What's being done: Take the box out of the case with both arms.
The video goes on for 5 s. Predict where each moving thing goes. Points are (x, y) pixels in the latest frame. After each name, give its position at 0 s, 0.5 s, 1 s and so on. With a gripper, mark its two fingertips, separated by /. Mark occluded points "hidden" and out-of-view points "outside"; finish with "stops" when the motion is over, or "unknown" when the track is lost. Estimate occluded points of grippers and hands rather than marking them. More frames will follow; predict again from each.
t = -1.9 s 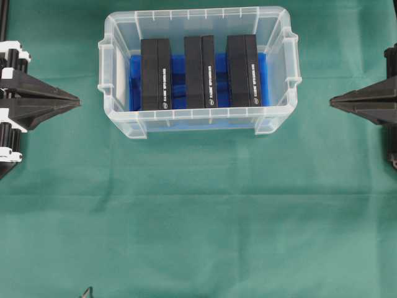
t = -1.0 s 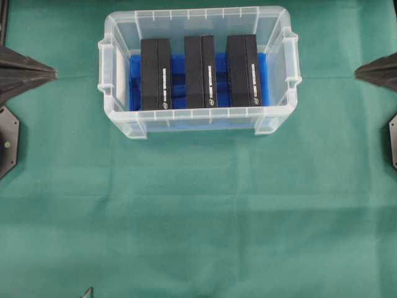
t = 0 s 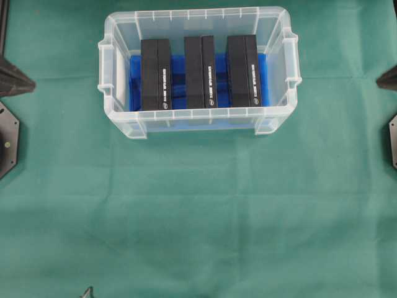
left gripper: (35, 83)/(35, 88) outside outside outside outside outside (7, 56)/(10, 56) (11, 58)/(14, 58) (1, 55)/(14, 56) (6, 49)/(40, 51) (47, 42)/(88, 44)
right gripper: (377, 79)/(377, 83) outside outside outside outside outside outside (391, 27)/(394, 27) (388, 28)/(395, 27) (360, 28)/(387, 23) (307, 27)/(344, 18)

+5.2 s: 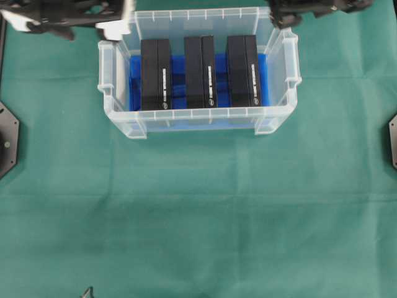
left gripper: (71, 39)/(112, 40) (115, 32)/(154, 34) (117, 31)/(156, 32) (119, 30)/(158, 31) (122, 29)/(159, 30) (122, 29)/(159, 30) (122, 29)/(159, 30) (124, 31)/(162, 32) (129, 40)/(167, 41) (136, 54)/(173, 55) (139, 64)/(175, 65)
right gripper: (280, 27)/(319, 16) (240, 27)/(274, 16) (237, 28)/(273, 16) (234, 28)/(271, 17) (232, 29)/(269, 18) (232, 29)/(269, 18) (232, 29)/(269, 18) (231, 31)/(268, 20) (228, 41)/(265, 32) (224, 57)/(261, 50) (221, 66)/(257, 61)

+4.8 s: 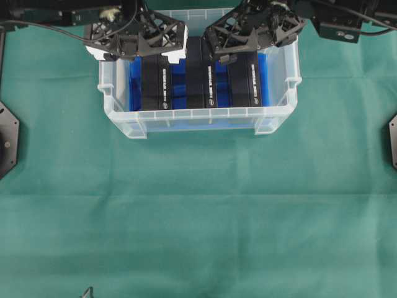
black box: (156, 78) (158, 78) (159, 78) (157, 78) (156, 78) (154, 78) (153, 75) (146, 64) (138, 54) (134, 46) (130, 41)
black box: (243, 74) (239, 74) (239, 74) (240, 74) (240, 73) (241, 73) (248, 70) (249, 45) (251, 20) (254, 14) (257, 10)
left gripper: (138, 61)/(174, 62) (140, 68)/(175, 69) (143, 70)/(173, 70) (143, 71)/(172, 72) (141, 73)/(171, 74) (140, 74)/(169, 76) (138, 68)/(169, 70) (128, 51)/(161, 53) (118, 34)/(152, 36) (113, 26)/(149, 28) (109, 21)/(146, 23)
right gripper: (222, 63)/(259, 57) (220, 71)/(255, 66) (221, 72)/(252, 67) (222, 71)/(253, 66) (224, 70)/(254, 65) (225, 69)/(256, 64) (230, 64)/(262, 58) (231, 34)/(265, 30) (232, 4)/(267, 1) outside outside

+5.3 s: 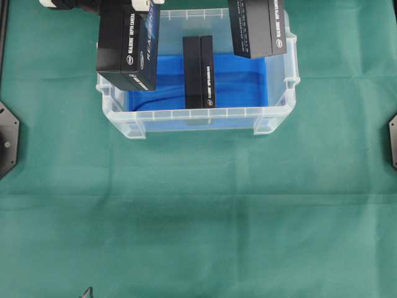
black box: (128, 42) (128, 42) (128, 42) (127, 41) (129, 57) (130, 78) (132, 100) (127, 167) (123, 189) stops
black box: (256, 11) (256, 11) (256, 11) (256, 11) (259, 33) (263, 61) (267, 88) (272, 165) (275, 188) stops
left gripper: (108, 22)/(145, 24) (108, 22)/(145, 24) (107, 22)/(144, 24) (107, 21)/(143, 23) (108, 39)/(145, 41) (109, 64)/(147, 65) (110, 88)/(150, 89) (103, 162)/(145, 163) (100, 187)/(143, 188) stops
right gripper: outside outside outside outside outside outside (247, 86)/(287, 79) (252, 164)/(293, 158) (256, 188)/(299, 183) stops

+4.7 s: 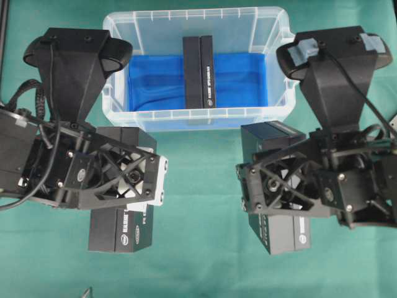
black box: (123, 189) (123, 189) (123, 189) (131, 194) (138, 200) (144, 204) stops
black box: (275, 188) (275, 188) (275, 188) (268, 195) (261, 203) (255, 210) (253, 210) (252, 208) (251, 204) stops
left gripper: (100, 187)/(143, 188) (100, 187)/(143, 188) (101, 187)/(143, 189) (111, 192)/(149, 193) (120, 197)/(154, 197) (127, 201)/(158, 201) (124, 203)/(158, 202) (122, 203)/(162, 203) (122, 204)/(164, 203) (117, 201)/(162, 201) (106, 195)/(153, 196)
right gripper: (256, 188)/(299, 183) (256, 188)/(299, 183) (256, 189)/(297, 184) (250, 195)/(287, 191) (244, 202)/(278, 198) (239, 207)/(269, 204) (236, 208)/(269, 205) (232, 208)/(272, 204) (232, 207)/(273, 203) (234, 204)/(278, 200) (240, 198)/(287, 194)

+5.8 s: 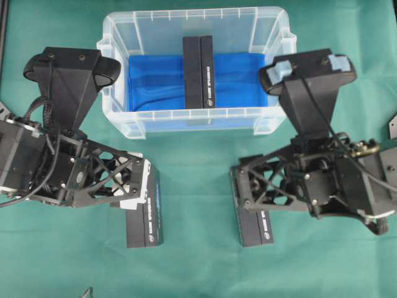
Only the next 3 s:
left gripper: (87, 186)/(138, 188) (84, 185)/(136, 188) (67, 183)/(120, 188) (14, 170)/(44, 175) outside outside outside
right gripper: (249, 188)/(300, 184) (250, 190)/(302, 185) (259, 195)/(311, 187) (316, 185)/(365, 172) (355, 173)/(387, 163) (384, 160)/(396, 157) (380, 138)/(396, 134)

